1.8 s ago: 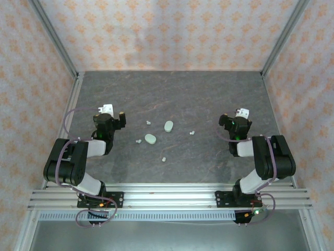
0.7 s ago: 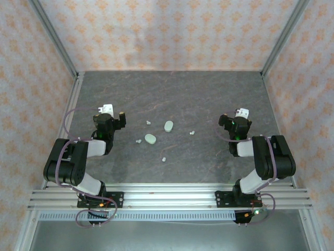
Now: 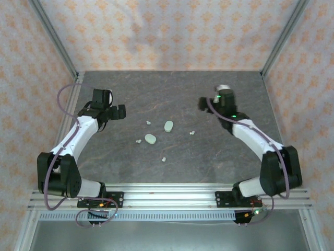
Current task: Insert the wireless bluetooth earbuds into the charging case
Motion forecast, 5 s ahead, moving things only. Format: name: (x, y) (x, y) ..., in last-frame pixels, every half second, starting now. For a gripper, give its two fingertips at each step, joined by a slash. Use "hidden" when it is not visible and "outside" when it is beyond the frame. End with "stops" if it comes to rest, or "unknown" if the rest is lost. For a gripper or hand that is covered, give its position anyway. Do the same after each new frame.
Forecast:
mint green charging case: (150, 139) hidden hidden hidden (152, 137) (161, 130) (171, 127) (170, 123) (169, 115) (168, 102) (169, 96)
robot's left gripper: (102, 112)/(121, 110) (106, 130)/(124, 126) (107, 137)/(124, 132) (108, 136)/(125, 133) (115, 130)/(130, 130) (138, 123)/(145, 137) (151, 112)/(158, 116) (163, 121)/(169, 120) (169, 120)/(169, 120) (165, 102)/(165, 101) (167, 98)/(168, 96)
robot's right gripper: (203, 100)/(219, 102) (149, 139)/(160, 131) (148, 143)/(159, 134) (150, 143)/(156, 137) (153, 142)/(156, 138) (161, 138)/(164, 133) (172, 132)/(175, 126) (170, 127)/(173, 120) (170, 126)/(178, 115) (176, 100)/(186, 104) (171, 91)/(176, 98)

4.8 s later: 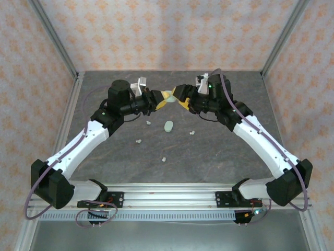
mint green charging case: (169, 96) (170, 95) (169, 93) (175, 92) (176, 96) (175, 99) stops
robot's left gripper: (167, 98)/(167, 97) (167, 96)/(168, 95) (166, 95)/(167, 93) (157, 95)/(164, 94) (159, 100)/(165, 112) (168, 100)/(173, 113) (174, 98)/(177, 107) stops
robot's right gripper: (172, 93)/(179, 101) (170, 91)/(173, 97) (171, 91)/(172, 94) (180, 88)/(180, 92) (179, 96)/(180, 99) (178, 97)/(179, 100) stops

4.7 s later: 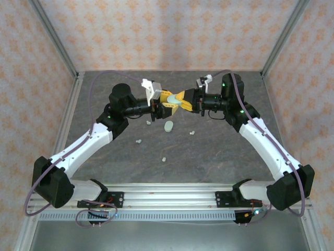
mint green charging case: (174, 100) (174, 100) (174, 100) (174, 99) (174, 104) (172, 110) (171, 113) (171, 113) (169, 113) stops
robot's left gripper: (175, 97)/(178, 105) (176, 97)/(179, 106) (176, 98)/(179, 106) (176, 98)/(178, 105) (175, 101)/(177, 108) (173, 111)/(173, 117) (172, 114)/(173, 120) (173, 113)/(173, 120) (172, 113)/(172, 120) (171, 116)/(171, 122) (169, 115)/(170, 120)
robot's right gripper: (177, 99)/(178, 102) (177, 98)/(178, 101) (177, 98)/(178, 101) (177, 98)/(178, 102) (180, 99)/(184, 102) (179, 116)/(184, 107) (175, 120)/(181, 109) (175, 120)/(179, 111) (173, 118)/(177, 111) (173, 105)/(179, 99) (174, 105)/(181, 101)

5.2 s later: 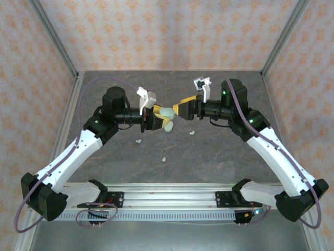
robot's left gripper: (168, 114)/(169, 119) (168, 113)/(169, 119) (167, 114)/(169, 119) (167, 115)/(168, 121) (167, 117)/(168, 122) (165, 117)/(166, 125) (161, 115)/(163, 129) (162, 111)/(165, 125) (165, 115)/(166, 123) (164, 117)/(165, 124) (163, 118)/(164, 125)
robot's right gripper: (174, 107)/(181, 103) (169, 118)/(176, 109) (169, 115)/(176, 105) (168, 110)/(174, 102) (165, 112)/(169, 106) (165, 111)/(166, 110) (167, 109)/(167, 108) (167, 109)/(167, 108) (167, 109)/(167, 108) (166, 110)/(167, 109) (164, 114)/(168, 106)

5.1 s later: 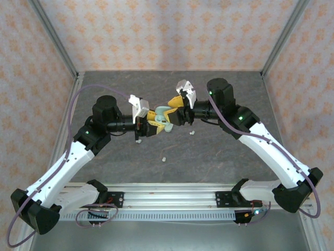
mint green charging case: (163, 116) (155, 115) (148, 119) (139, 122) (136, 122) (135, 122) (133, 122) (134, 124) (135, 125) (145, 120) (152, 118)
mint green earbud: (138, 141) (138, 141) (138, 141) (138, 141) hidden hidden hidden hidden (148, 136) (168, 125) (178, 126)
robot's left gripper: (162, 118)/(164, 124) (155, 119)/(157, 123) (148, 122)/(150, 127) (139, 126)/(142, 131) (136, 125)/(140, 131) (135, 126)/(139, 131) (134, 125)/(138, 131) (134, 127)/(137, 132) (135, 128)/(139, 133) (146, 124)/(149, 129) (151, 120)/(154, 125)
robot's right gripper: (164, 114)/(169, 105) (172, 89)/(180, 85) (160, 116)/(166, 118) (145, 136)/(148, 137) (142, 141)/(146, 143) (140, 140)/(144, 142) (138, 140)/(142, 142) (139, 140)/(141, 141) (151, 135)/(151, 135) (172, 124)/(173, 124) (186, 123)/(187, 124)

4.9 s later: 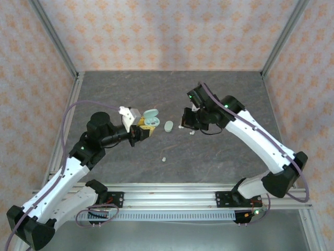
mint green earbud: (181, 127) (171, 124) (161, 122) hidden hidden (150, 121) (150, 121) (150, 120) (150, 120) (148, 120) (146, 120)
robot's right gripper: (184, 124)/(184, 124) (175, 123)/(176, 123) (163, 117)/(163, 117) (156, 117)/(157, 117) (154, 118)/(155, 118) (152, 118)/(155, 118) (150, 118)/(155, 118) (149, 116)/(154, 116) (161, 116)/(167, 115) (179, 142)/(183, 144) (164, 156)/(168, 157)

